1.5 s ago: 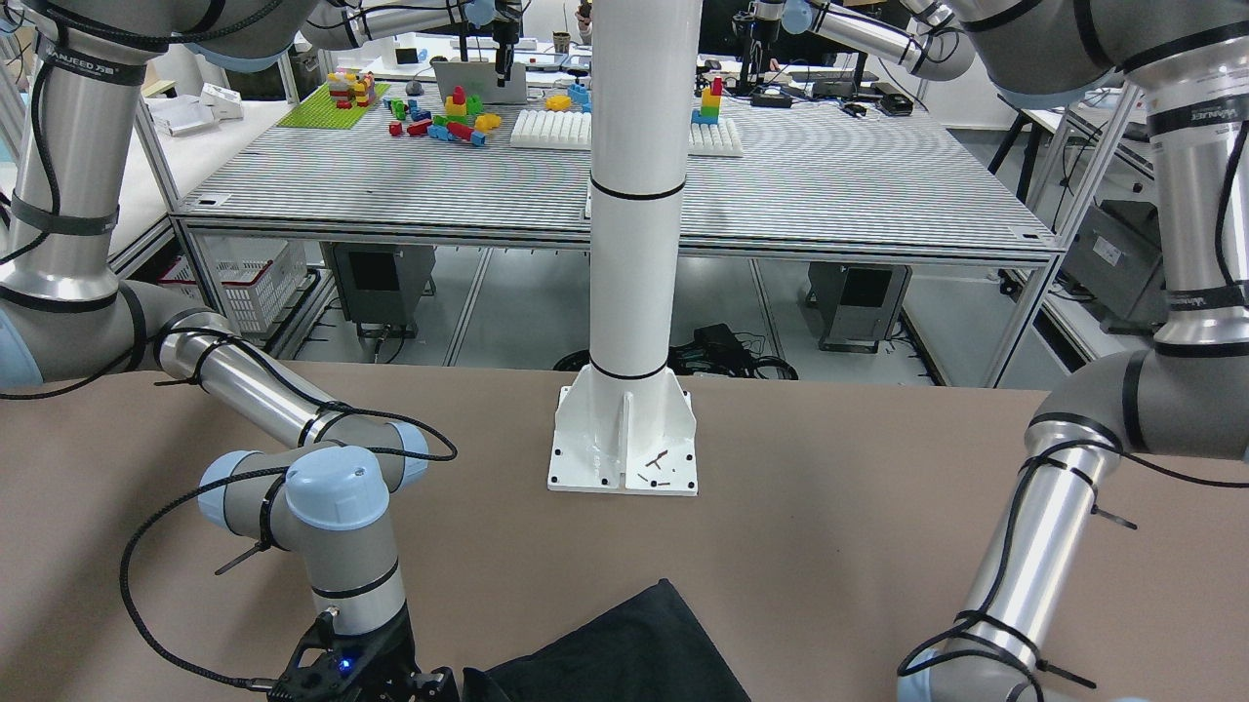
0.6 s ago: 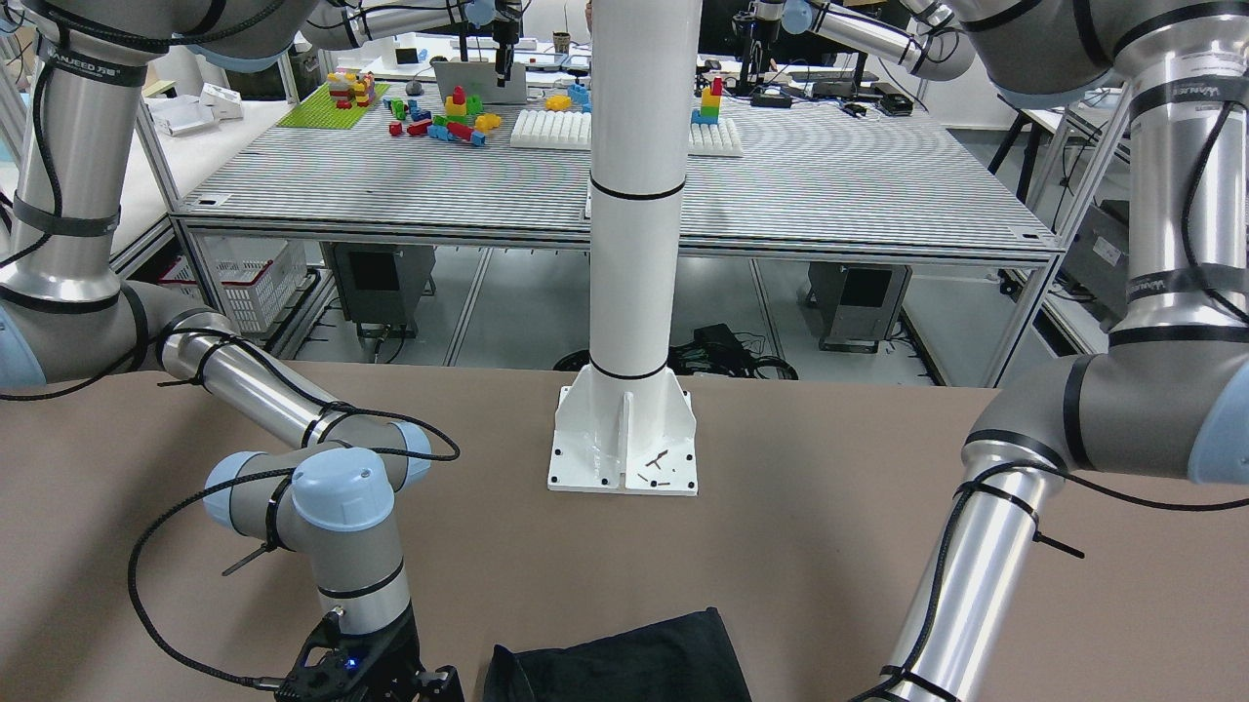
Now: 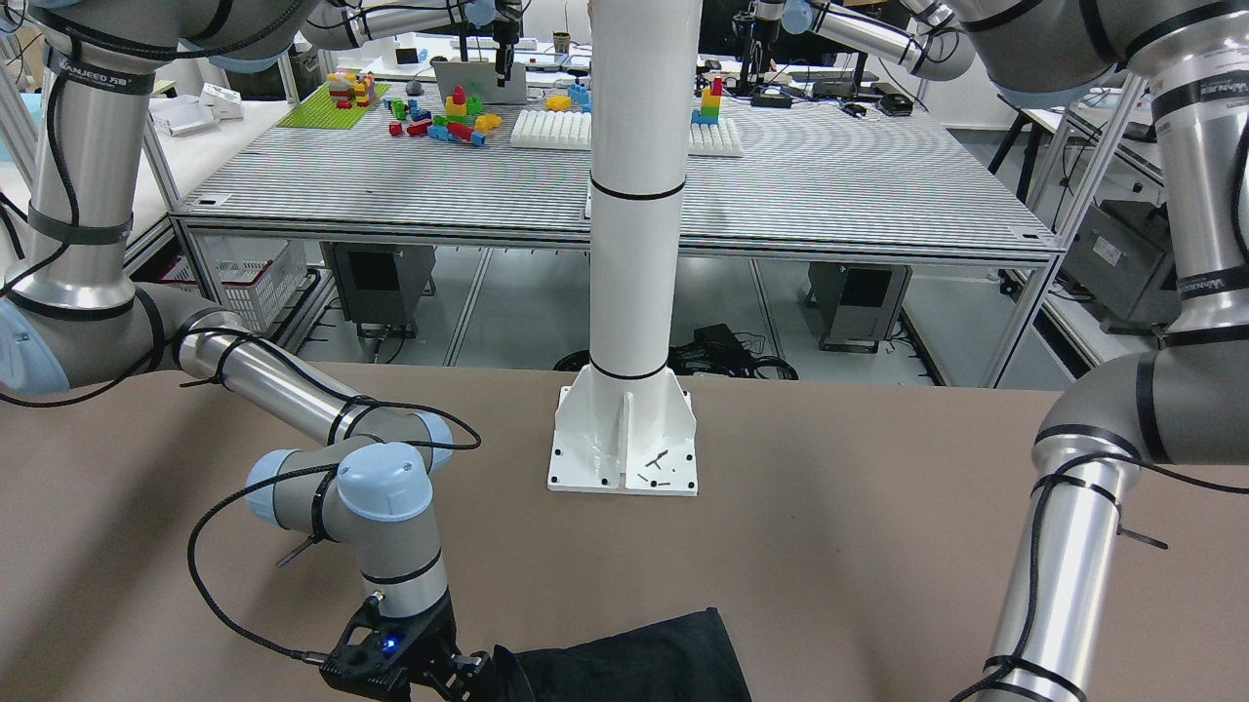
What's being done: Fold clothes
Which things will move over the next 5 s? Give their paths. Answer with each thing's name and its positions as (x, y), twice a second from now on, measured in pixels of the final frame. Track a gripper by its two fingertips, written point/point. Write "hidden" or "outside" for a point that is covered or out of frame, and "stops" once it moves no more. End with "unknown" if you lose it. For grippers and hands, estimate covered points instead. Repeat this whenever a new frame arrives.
black garment: (632, 667) (632, 667) (632, 667) (632, 667) (631, 666) (625, 661) (619, 654) (615, 643) stops
left gripper: outside outside outside outside (523, 695)/(534, 687) (511, 679)/(521, 674) (507, 658)/(515, 654) (518, 622)/(526, 618) (502, 621)/(543, 611) (495, 622)/(555, 606) (499, 619)/(560, 603)

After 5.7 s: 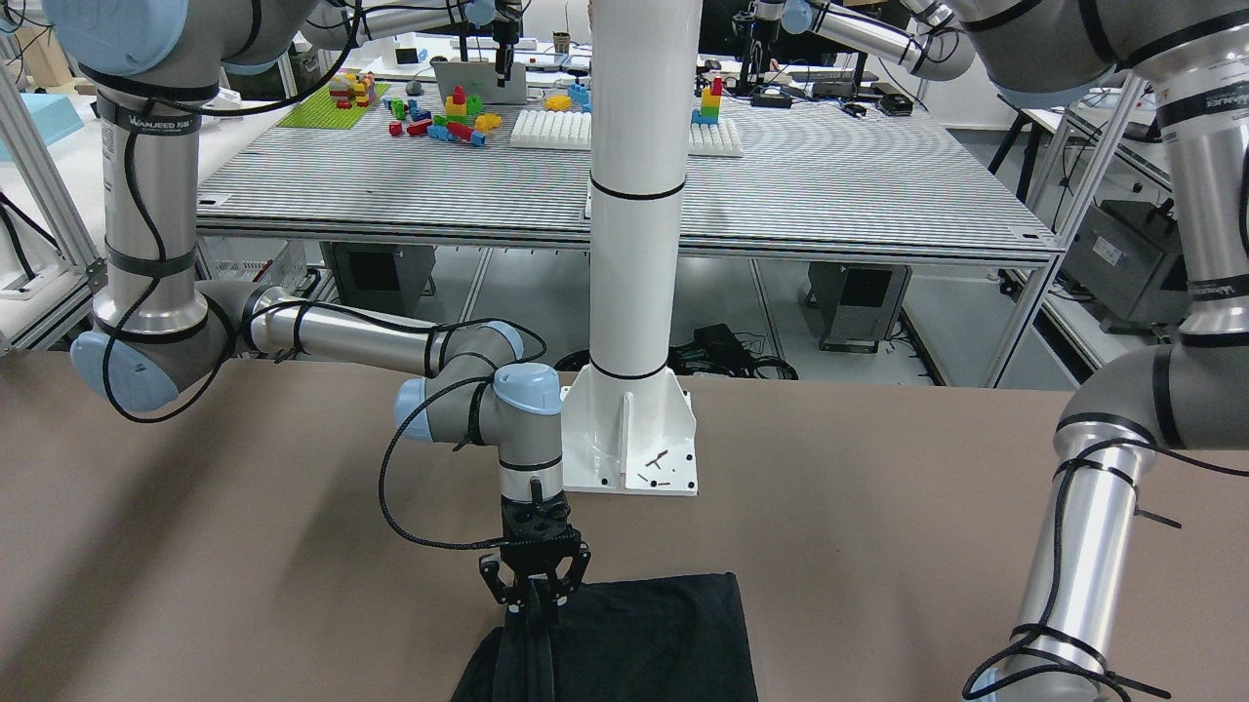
left gripper: (513, 612)/(558, 604) (520, 611)/(548, 607) (526, 609)/(538, 607) (516, 597)/(527, 596) (507, 586)/(517, 584) (496, 581)/(511, 579) (481, 594)/(519, 595) (466, 608)/(526, 611) stops

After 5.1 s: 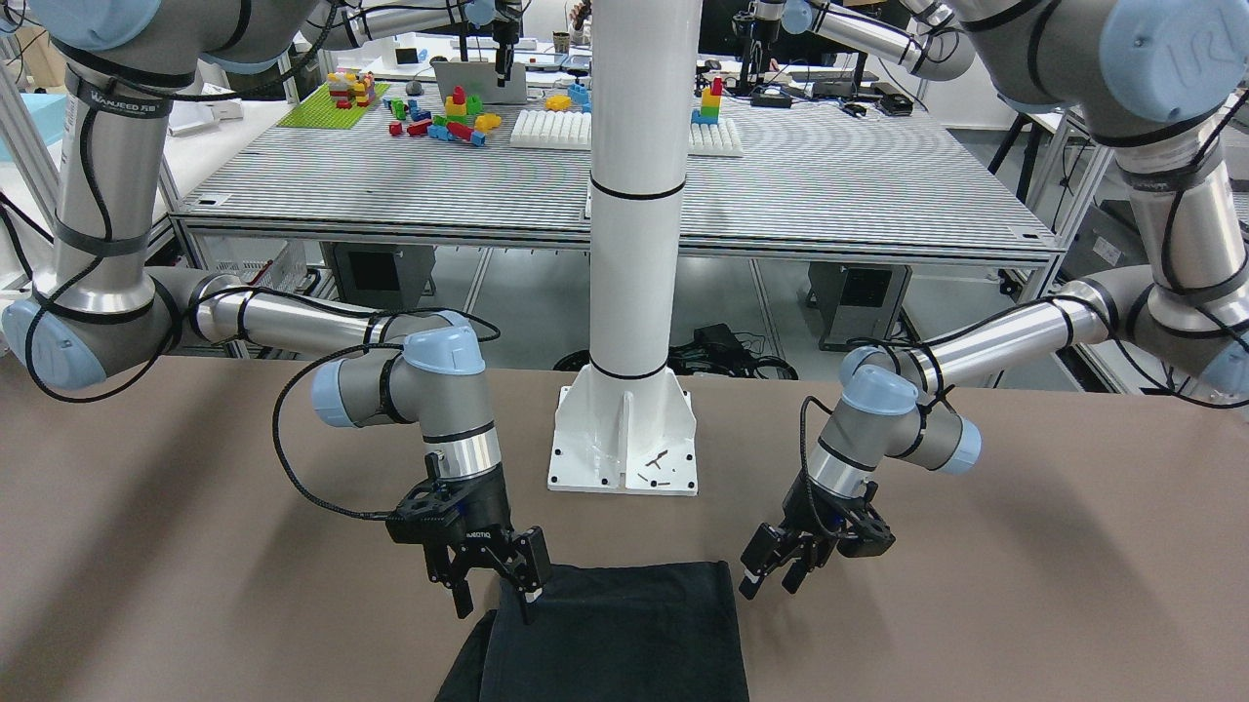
left gripper: (463, 614)/(529, 618) (464, 614)/(529, 618) (465, 614)/(529, 618) (468, 616)/(530, 618) (468, 617)/(531, 619) (468, 618)/(531, 620) (466, 616)/(528, 619) (462, 611)/(521, 615) (470, 613)/(516, 617) (488, 615)/(513, 617) (502, 616)/(511, 616)
right gripper: (746, 595)/(788, 591) (730, 577)/(770, 580) (715, 562)/(752, 570) (706, 562)/(741, 571) (706, 563)/(734, 571) (712, 564)/(729, 570) stops

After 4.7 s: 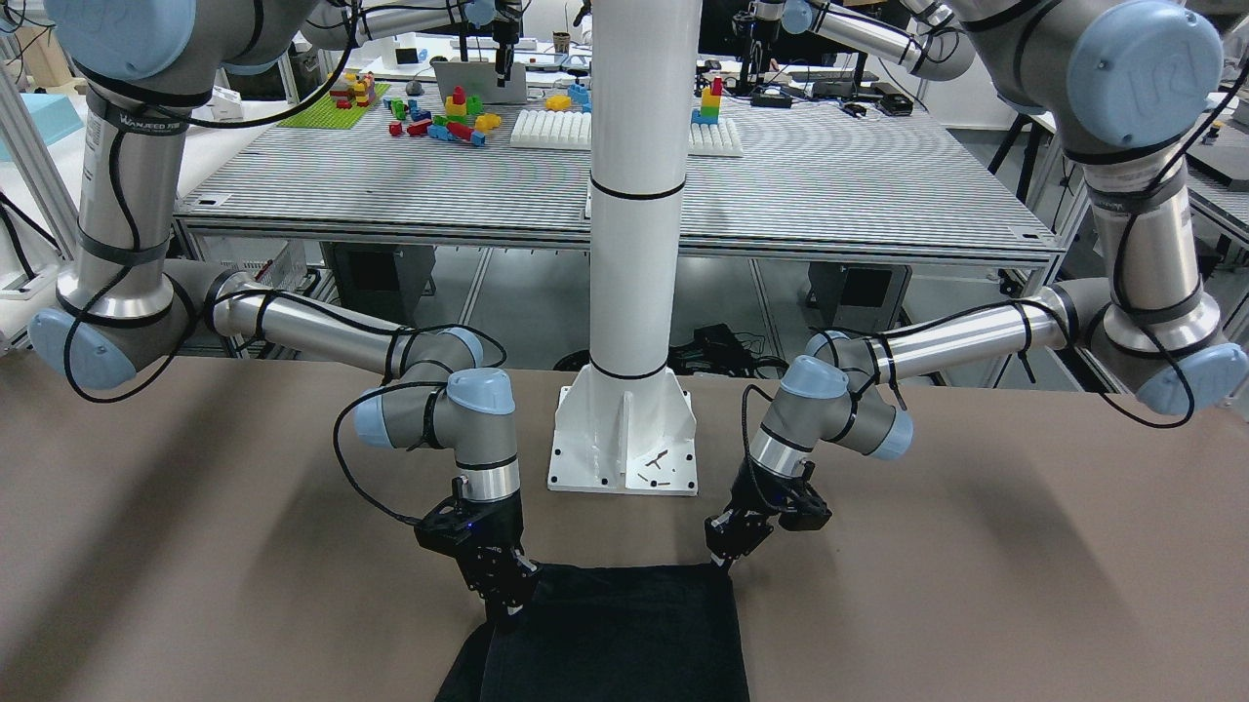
black garment: (605, 636) (605, 635) (604, 620) (603, 605) (595, 624) (577, 674) (558, 686) (546, 694) (546, 694) (552, 695) (564, 696)
left gripper: (502, 616)/(511, 616) (502, 614)/(511, 614) (504, 577)/(514, 576) (506, 539)/(516, 538) (492, 579)/(502, 577) (466, 679)/(476, 679) outside outside outside outside outside
right gripper: (718, 566)/(726, 569) (718, 564)/(726, 568) (724, 542)/(732, 545) (730, 519)/(738, 522) (734, 576)/(743, 578) (734, 690)/(746, 692) outside outside outside outside outside

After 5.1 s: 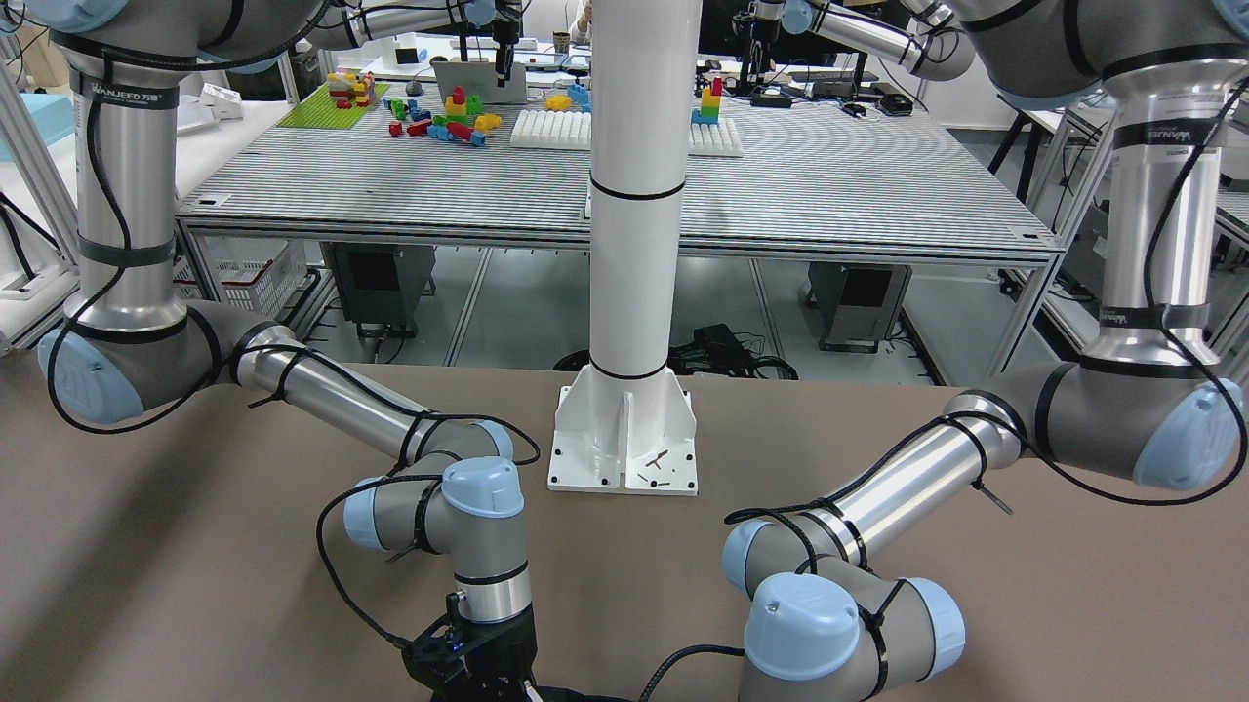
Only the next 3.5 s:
black garment: (566, 696) hidden hidden hidden hidden (453, 698) stops

